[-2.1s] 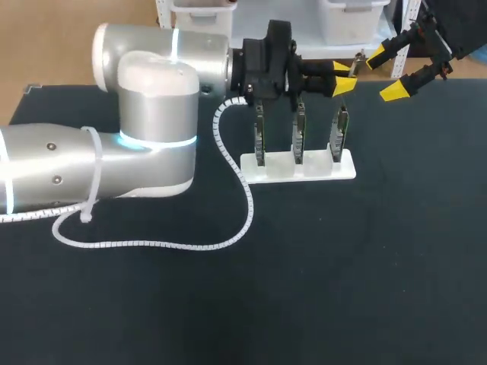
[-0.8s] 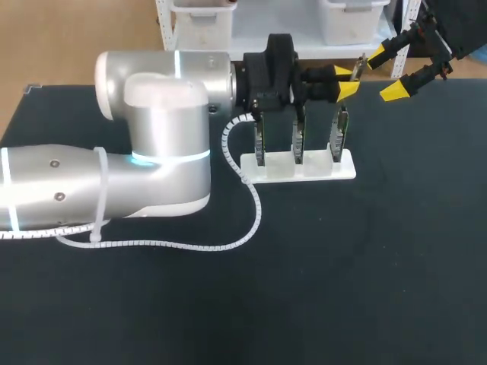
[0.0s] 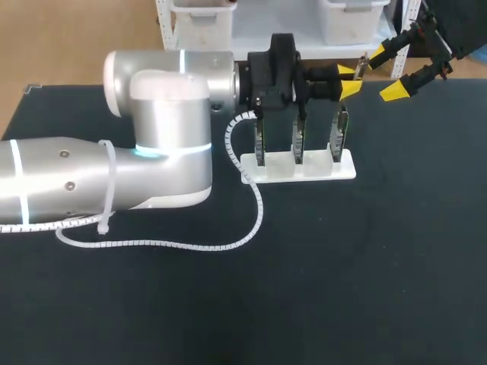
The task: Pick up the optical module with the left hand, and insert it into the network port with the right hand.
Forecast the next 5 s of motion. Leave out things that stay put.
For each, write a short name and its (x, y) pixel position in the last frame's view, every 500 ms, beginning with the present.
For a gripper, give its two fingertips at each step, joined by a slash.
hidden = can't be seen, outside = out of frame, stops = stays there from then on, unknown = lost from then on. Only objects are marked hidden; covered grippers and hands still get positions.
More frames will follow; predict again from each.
robot's right gripper: (382, 95)/(369, 66) (382, 95)/(369, 66) (381, 92)/(369, 62) (382, 75)/(368, 40) (375, 76)/(358, 42) (362, 77)/(348, 44) (370, 77)/(356, 46) (367, 79)/(352, 48) (366, 80)/(351, 48) (362, 70)/(355, 56) (359, 65)/(357, 60)

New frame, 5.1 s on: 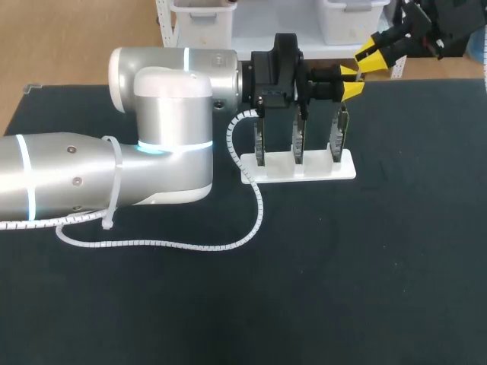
small silver optical module: (361, 72) (362, 73) (362, 73) (362, 73) (362, 73) (362, 73) (358, 75) (353, 78) (348, 82) (346, 94) (343, 95)
robot's left gripper: (359, 79)/(360, 85) (355, 65)/(363, 99) (354, 66)/(362, 103) (335, 72)/(345, 105) (310, 79)/(321, 116) (303, 69)/(312, 105) (304, 56)/(313, 90) stops
robot's right gripper: (359, 65)/(357, 60) (359, 66)/(357, 61) (359, 66)/(357, 61) (359, 66)/(357, 61) (359, 66)/(357, 61) (359, 66)/(357, 61) (359, 66)/(357, 61) (356, 67)/(353, 62) (341, 74)/(338, 69) (345, 88)/(343, 84) (341, 87)/(339, 83)

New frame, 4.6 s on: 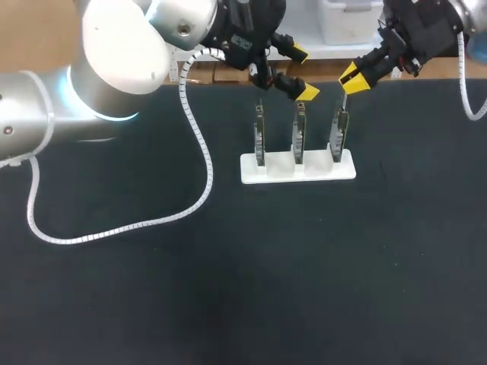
small silver optical module: (346, 97) (342, 94) (343, 95) (344, 99) (343, 102) (342, 105) (342, 110) (342, 113) (342, 114) (341, 116) (341, 119)
robot's right gripper: (344, 88)/(342, 84) (340, 86)/(338, 82) (342, 86)/(340, 82) (342, 89)/(340, 85) (342, 89)/(340, 85) (341, 95)/(339, 91) (341, 101)/(337, 93) (345, 96)/(331, 70) (343, 87)/(337, 76) (340, 84)/(340, 84) (340, 99)/(340, 99)

